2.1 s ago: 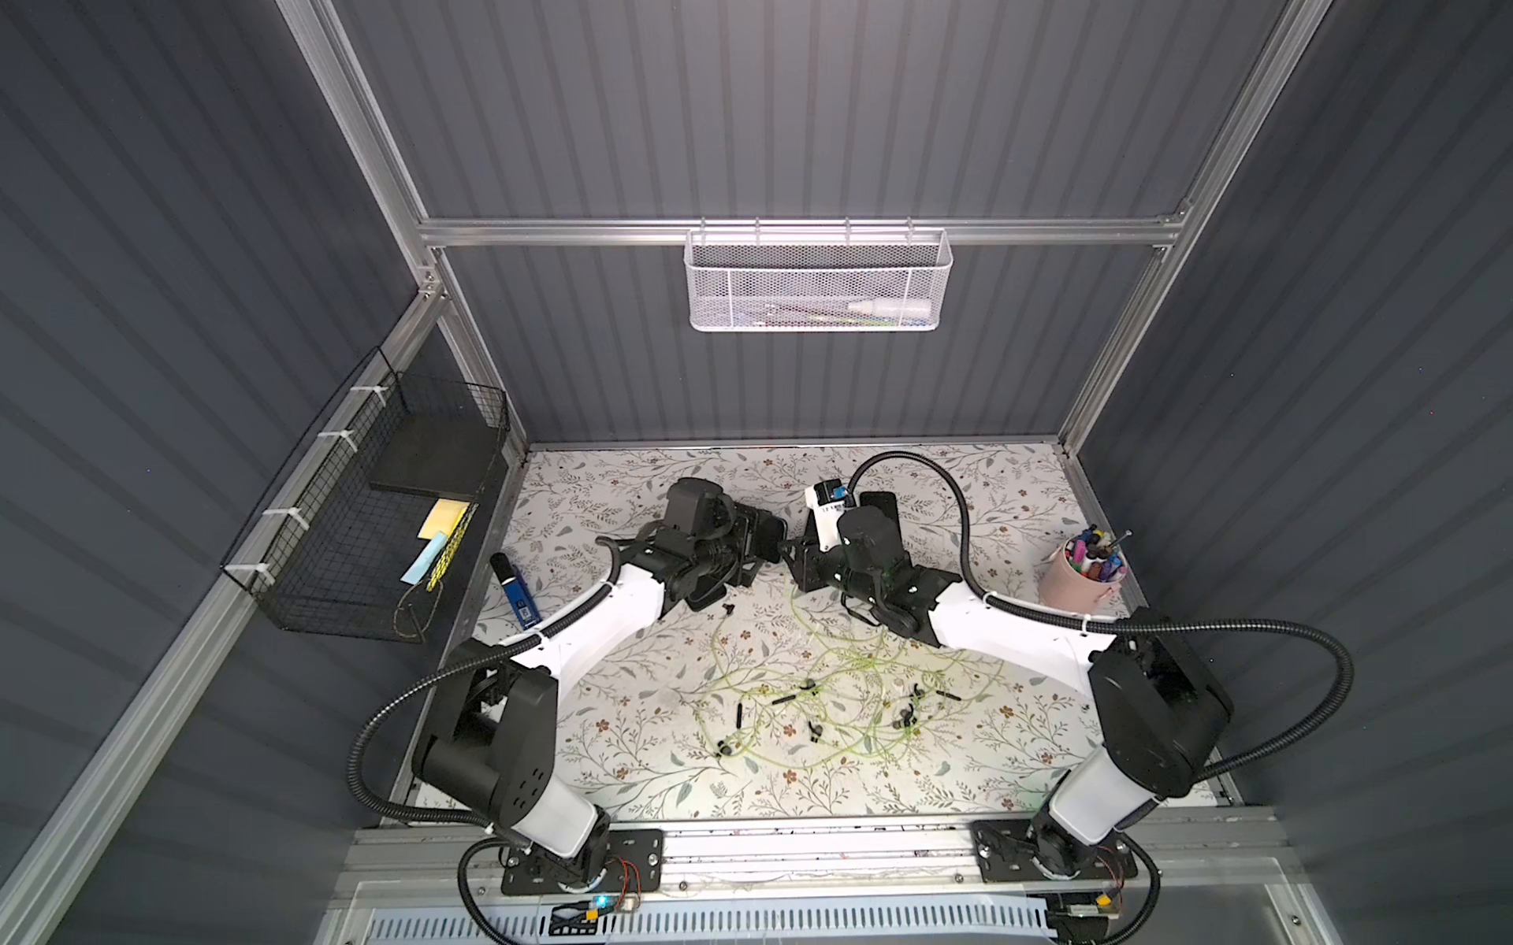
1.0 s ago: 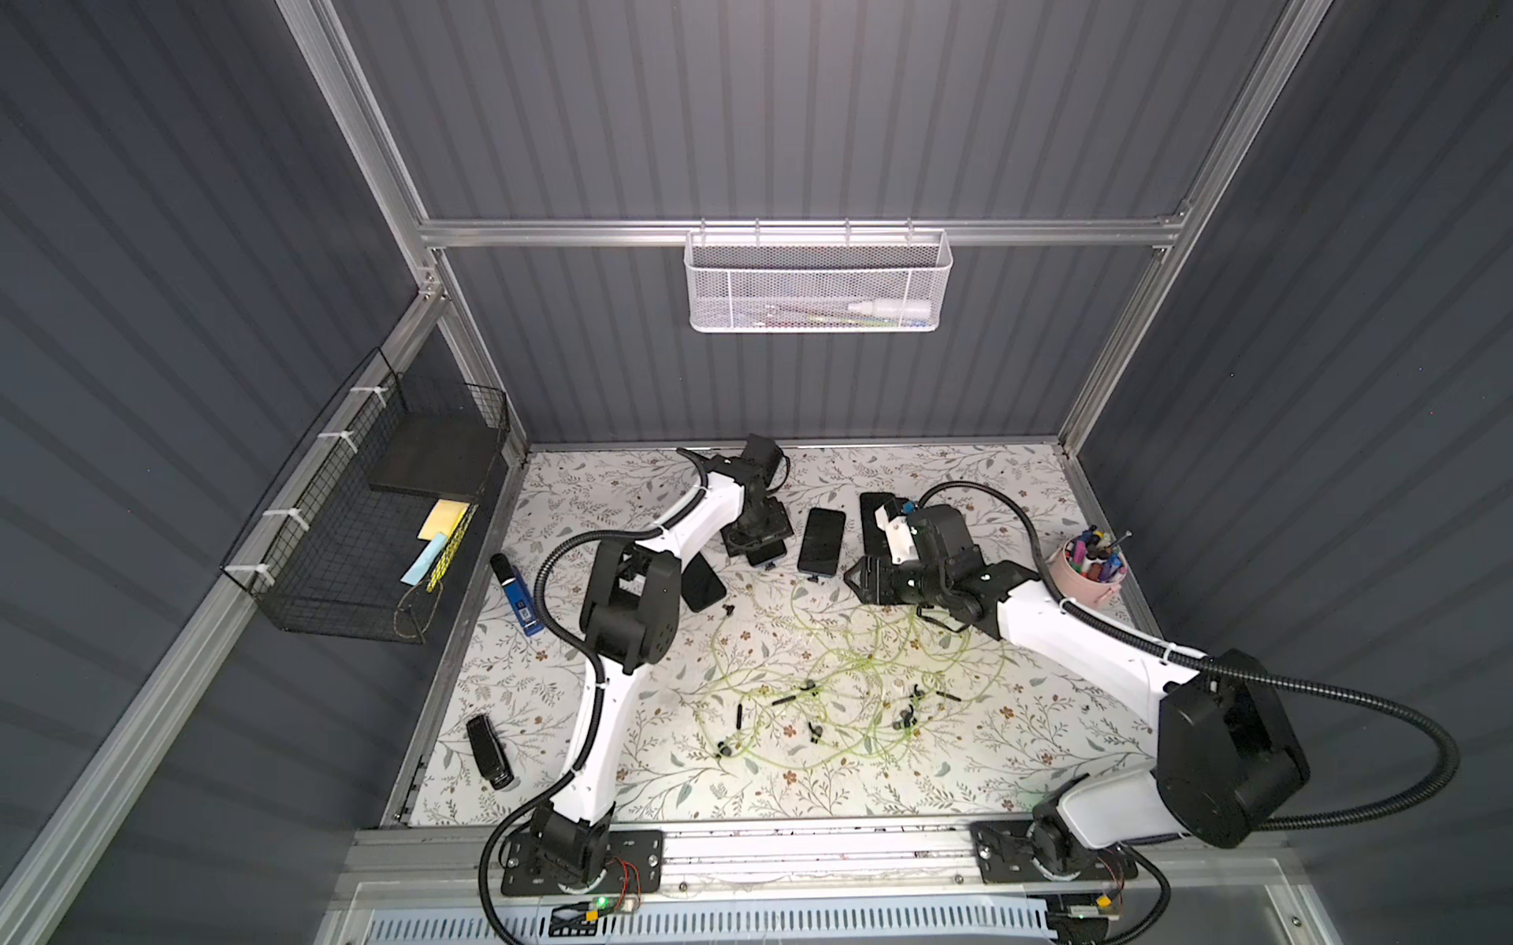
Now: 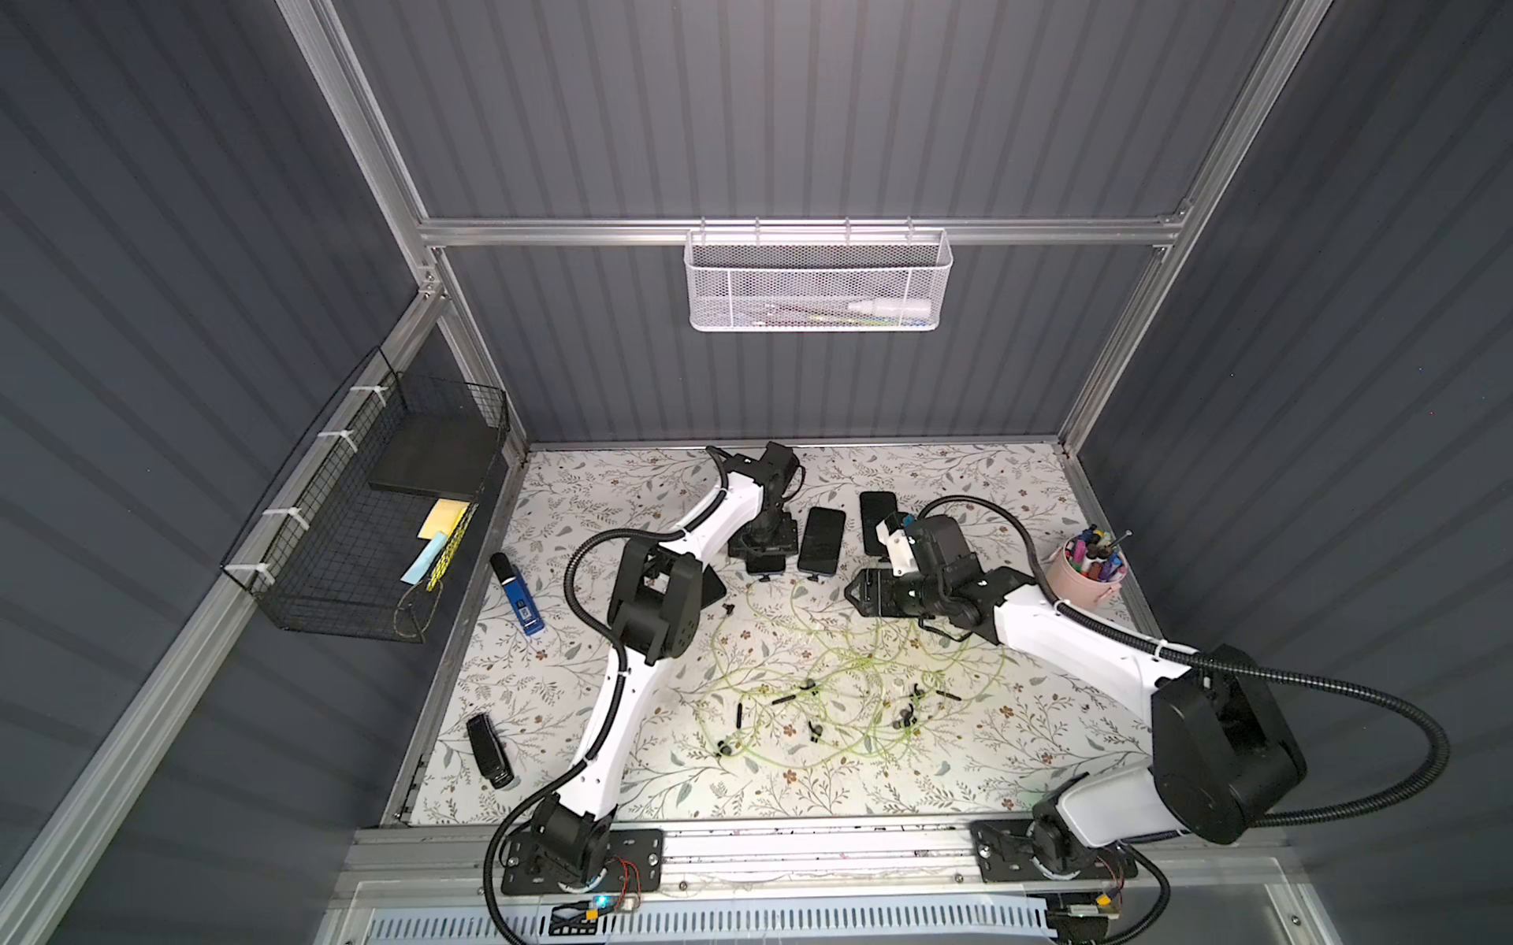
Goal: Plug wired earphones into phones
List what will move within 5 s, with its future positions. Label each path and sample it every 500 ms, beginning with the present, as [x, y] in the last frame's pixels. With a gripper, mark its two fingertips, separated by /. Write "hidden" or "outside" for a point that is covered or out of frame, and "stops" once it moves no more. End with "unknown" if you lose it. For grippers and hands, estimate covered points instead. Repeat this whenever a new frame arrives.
robot's left gripper: [748, 558]/[786, 556] [725, 542]/[778, 539] [617, 618]/[665, 585] [654, 641]/[684, 605] [710, 612]/[729, 590] [639, 593]/[663, 571] [638, 609]/[663, 587] [696, 640]/[710, 621] [722, 626]/[730, 614] stops
robot's right gripper: [846, 590]/[878, 589] [803, 609]/[837, 603] [702, 637]/[729, 627] [730, 631]/[730, 631] [774, 606]/[775, 606] [723, 629]/[746, 624] [729, 626]/[734, 624] [754, 645]/[755, 645] [751, 634]/[751, 634] stops

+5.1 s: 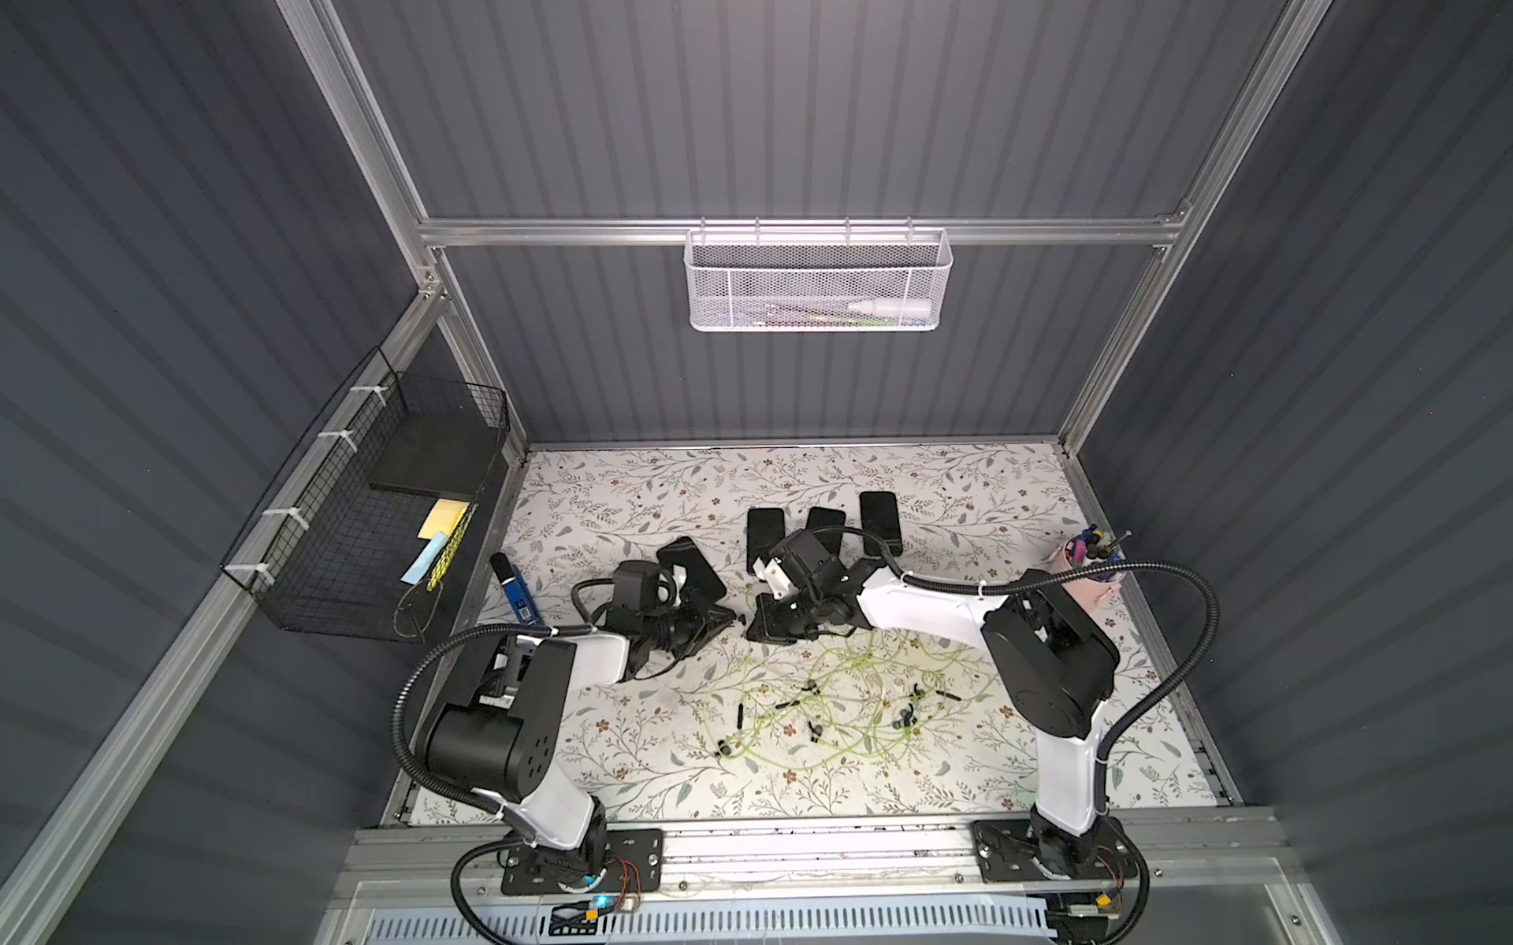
robot's left gripper: [732, 620]/[735, 615] [736, 618]/[736, 617] [746, 601]/[746, 600] [766, 583]/[766, 582] [767, 574]/[768, 573] [768, 571]/[768, 570] [768, 571]/[768, 570] [770, 572]/[770, 571] [770, 573]/[770, 571] [718, 556]/[739, 524] [654, 587]/[699, 556]
robot's right gripper: [745, 635]/[746, 635] [743, 634]/[743, 634] [776, 610]/[789, 617] [778, 584]/[782, 590] [775, 584]/[778, 588] [777, 577]/[781, 582] [777, 572]/[781, 577] [774, 574]/[776, 577] [774, 575]/[775, 576] [785, 578]/[786, 579] [794, 595]/[795, 595]

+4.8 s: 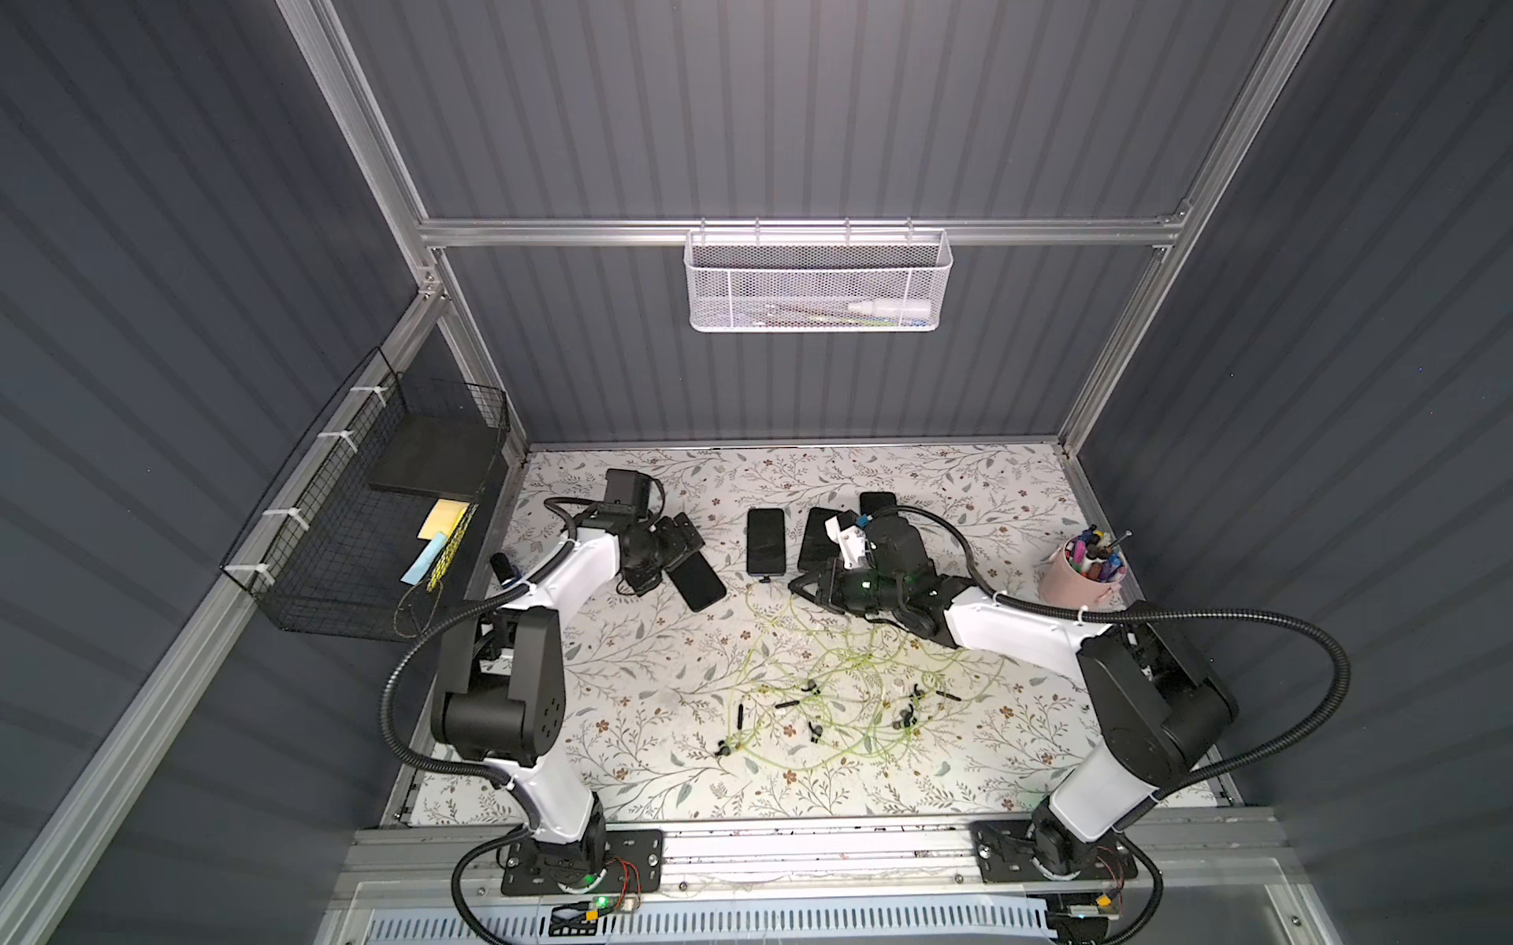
black smartphone: [690, 572] [690, 572] [690, 572] [691, 574] [697, 582] [708, 576] [719, 570] stops
robot's left gripper: [664, 576]/[703, 543] [664, 576]/[710, 549] [666, 584]/[713, 564] [674, 582]/[709, 566] [683, 586]/[717, 565] [710, 585]/[727, 546] [723, 589]/[729, 547] stops
robot's right gripper: [792, 585]/[793, 585] [801, 602]/[802, 602] [812, 610]/[813, 610] [817, 610]/[818, 610] [807, 606]/[809, 606] [785, 596]/[786, 596] [778, 591]/[779, 590] [772, 581]/[774, 581] stops

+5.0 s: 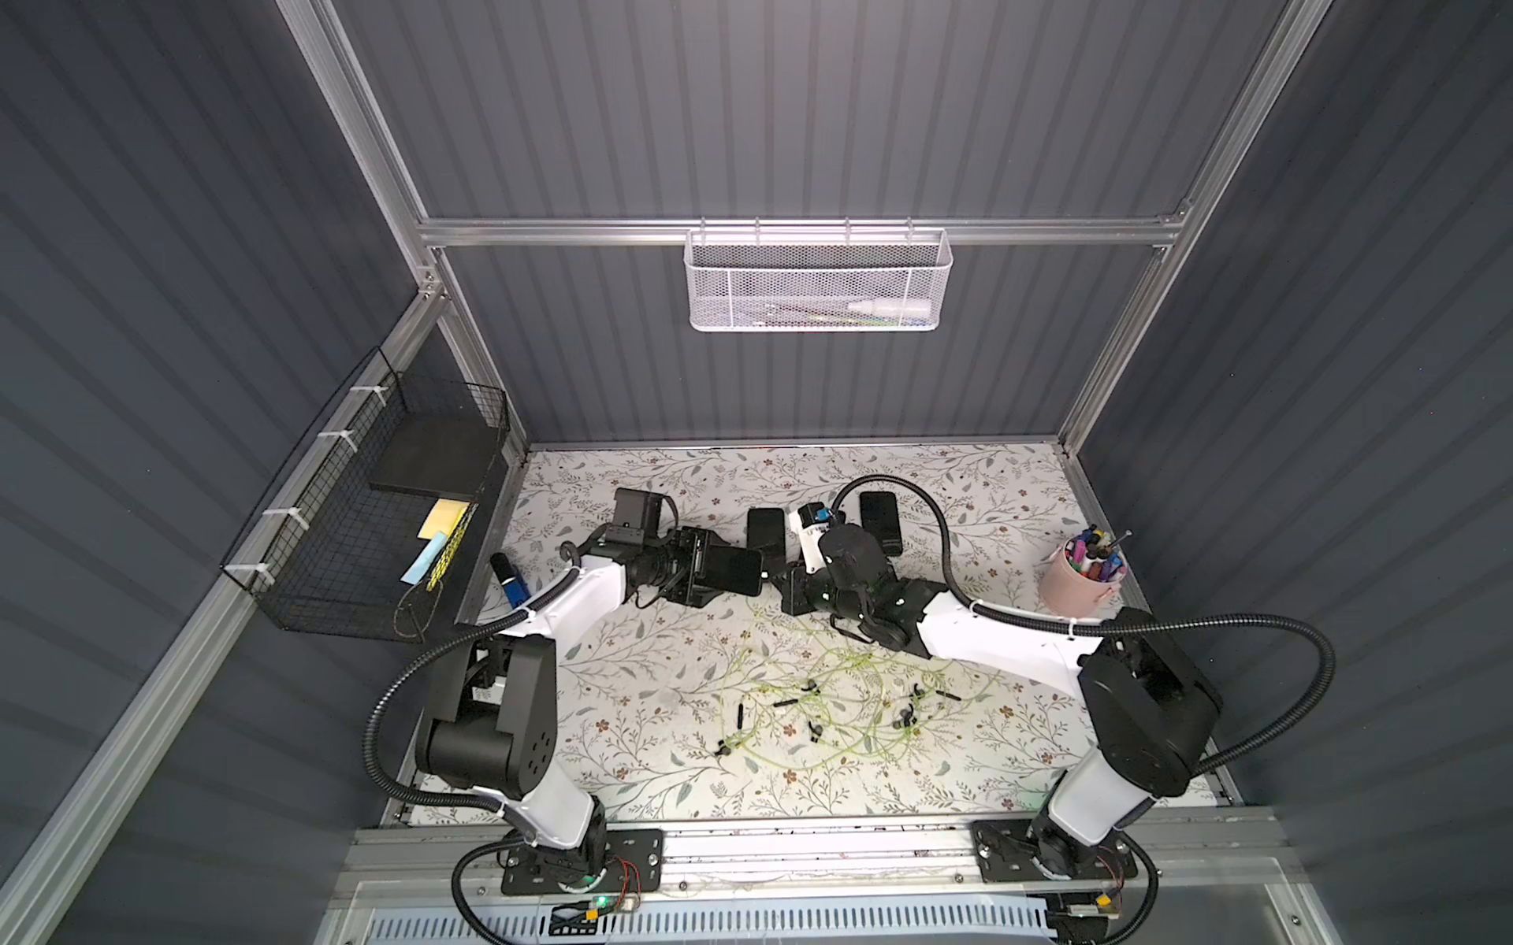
black smartphone: [726, 567] [727, 570] [728, 572] [709, 560] stops
robot's left gripper: [724, 590]/[730, 547] [724, 591]/[729, 548] [723, 587]/[729, 545] [696, 583]/[707, 544] [663, 566]/[698, 551] [684, 565]/[721, 564] [684, 551]/[733, 551] [559, 530]/[618, 518] [551, 598]/[608, 581] [562, 582]/[618, 568] [571, 587]/[626, 576]
robot's right gripper: [770, 574]/[772, 573] [770, 575]/[772, 574] [768, 572]/[769, 572] [790, 570]/[823, 563] [895, 574]/[943, 564] [912, 585]/[964, 574] [951, 579]/[1006, 577] [968, 558]/[1023, 560] stops

